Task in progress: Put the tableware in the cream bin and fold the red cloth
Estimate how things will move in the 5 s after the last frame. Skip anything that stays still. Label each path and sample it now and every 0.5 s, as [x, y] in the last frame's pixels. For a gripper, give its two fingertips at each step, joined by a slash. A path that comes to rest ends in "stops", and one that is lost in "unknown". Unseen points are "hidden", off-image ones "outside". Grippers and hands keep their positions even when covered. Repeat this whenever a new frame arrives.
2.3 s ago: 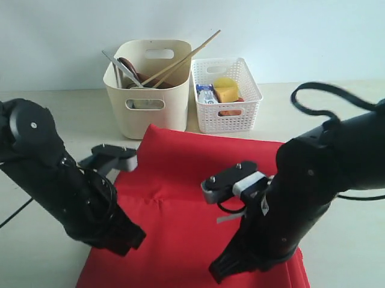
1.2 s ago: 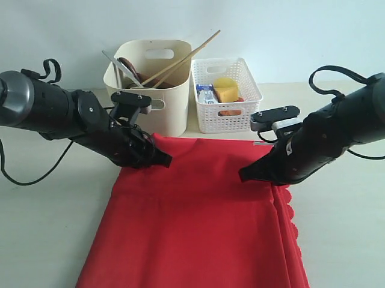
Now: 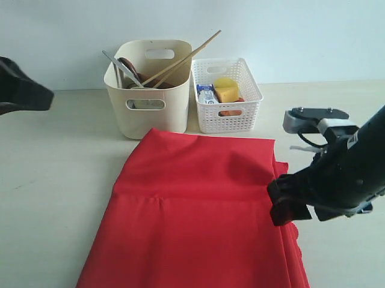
red cloth: [197, 216] [197, 216] [197, 216] [196, 216] [201, 216] [237, 217] [292, 215] [322, 210] [342, 205] [353, 203] [353, 203]
robot's left gripper: [72, 99]/[72, 99] outside outside outside outside outside outside outside stops
robot's right gripper: [273, 218]/[316, 214] [263, 246]/[306, 245] [260, 251]/[302, 249] [250, 247]/[288, 245] [269, 236]/[271, 236] [316, 236]/[317, 235] [375, 240]/[377, 239] outside outside outside outside

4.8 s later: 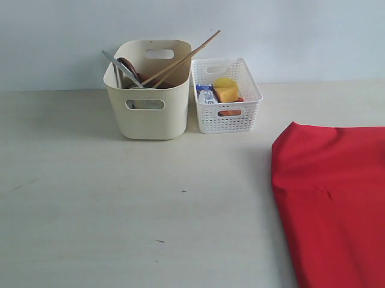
red cloth: [353, 203] [353, 203] [353, 203] [347, 190] [338, 170] [329, 149] [327, 145] [326, 143] [321, 136] stops
robot's right gripper: outside [362, 173]/[362, 173] [361, 206]/[362, 206] [350, 191]/[351, 191] [328, 148]/[328, 148] [328, 125]/[328, 125] [379, 133]/[379, 133] [367, 134]/[367, 134] [348, 123]/[349, 123] outside outside

